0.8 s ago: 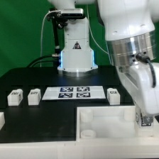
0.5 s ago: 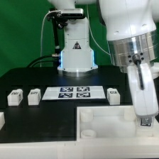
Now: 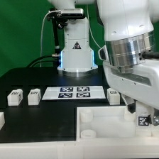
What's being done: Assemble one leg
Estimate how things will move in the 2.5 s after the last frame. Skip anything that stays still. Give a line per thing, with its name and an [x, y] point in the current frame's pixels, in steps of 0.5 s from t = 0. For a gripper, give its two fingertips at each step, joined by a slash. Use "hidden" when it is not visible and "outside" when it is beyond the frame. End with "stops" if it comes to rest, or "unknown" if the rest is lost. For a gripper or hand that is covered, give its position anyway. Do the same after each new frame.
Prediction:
white square tabletop: [119, 126] [119, 126] [119, 126] [119, 125] [119, 124] [117, 121]
gripper: [134, 112]/[152, 122] [128, 115]/[158, 118] [136, 115]/[156, 116] [140, 115]/[152, 119] [146, 115]/[149, 122] [146, 115]/[144, 122]

